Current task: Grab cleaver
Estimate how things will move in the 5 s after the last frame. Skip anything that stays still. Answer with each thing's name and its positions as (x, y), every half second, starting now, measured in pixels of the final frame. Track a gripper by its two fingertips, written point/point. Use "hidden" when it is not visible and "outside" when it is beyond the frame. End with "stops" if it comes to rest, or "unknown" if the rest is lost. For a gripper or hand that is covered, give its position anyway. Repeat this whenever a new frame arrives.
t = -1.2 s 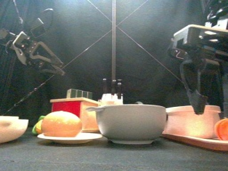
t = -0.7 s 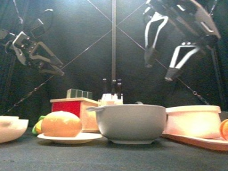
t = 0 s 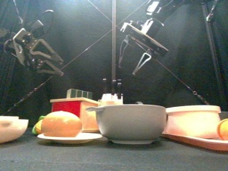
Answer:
left gripper: (62, 62)/(63, 74) (81, 57)/(78, 71) (100, 52)/(93, 67) (99, 52)/(91, 64) (98, 55)/(87, 63) (96, 62)/(82, 66) (94, 66)/(80, 70) (96, 71)/(81, 74) (103, 78)/(87, 80) (111, 84)/(94, 85) (112, 87)/(93, 88)
right gripper: (119, 67)/(134, 74) (128, 77)/(141, 82) (137, 86)/(147, 90) (145, 84)/(155, 89) (150, 83)/(159, 88) (150, 85)/(160, 90) (149, 88)/(159, 93) (150, 93)/(157, 96) (144, 97)/(147, 98) (136, 99)/(138, 100) (134, 101)/(136, 102)

